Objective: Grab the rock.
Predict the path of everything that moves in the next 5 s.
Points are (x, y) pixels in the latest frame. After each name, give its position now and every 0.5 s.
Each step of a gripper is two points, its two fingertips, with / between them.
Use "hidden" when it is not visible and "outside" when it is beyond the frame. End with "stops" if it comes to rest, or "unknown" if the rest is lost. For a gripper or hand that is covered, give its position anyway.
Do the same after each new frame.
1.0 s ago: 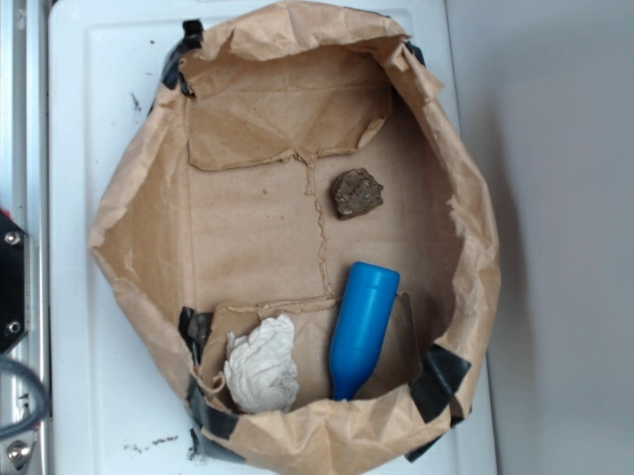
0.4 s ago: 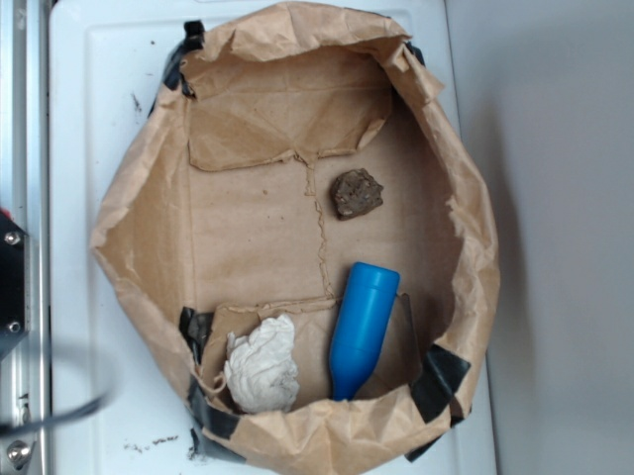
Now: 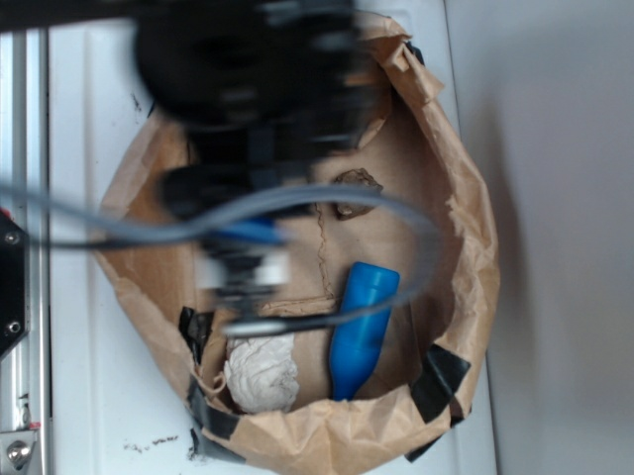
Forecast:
brown rock: (356, 194) hidden (356, 194) hidden (356, 194) (356, 194) (353, 191) (334, 189) (282, 205) stops
brown paper bag: (297, 239) (297, 239) (297, 239) (297, 242) (297, 257) (297, 257) (295, 259) (296, 256) (297, 241) stops
robot's right gripper: (244, 133)/(246, 263) (310, 138)/(311, 264) (276, 179)/(266, 274) (364, 137)/(356, 226) (392, 129)/(385, 218) (383, 151)/(379, 237) (386, 166)/(384, 223) (389, 181)/(387, 211) (328, 171)/(327, 198) (332, 140)/(329, 200) (340, 158)/(328, 242)

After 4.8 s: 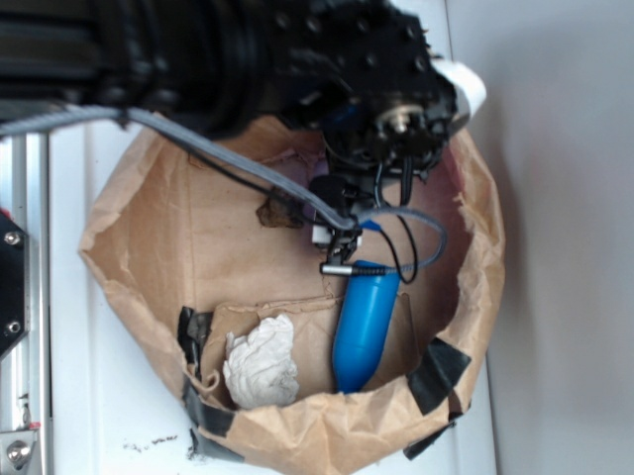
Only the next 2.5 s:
robot's right gripper: (347, 148)/(338, 230) (320, 161)/(307, 249) (315, 159)/(304, 247) (316, 177)/(306, 256) (318, 194)/(312, 246) (295, 195)/(289, 251)

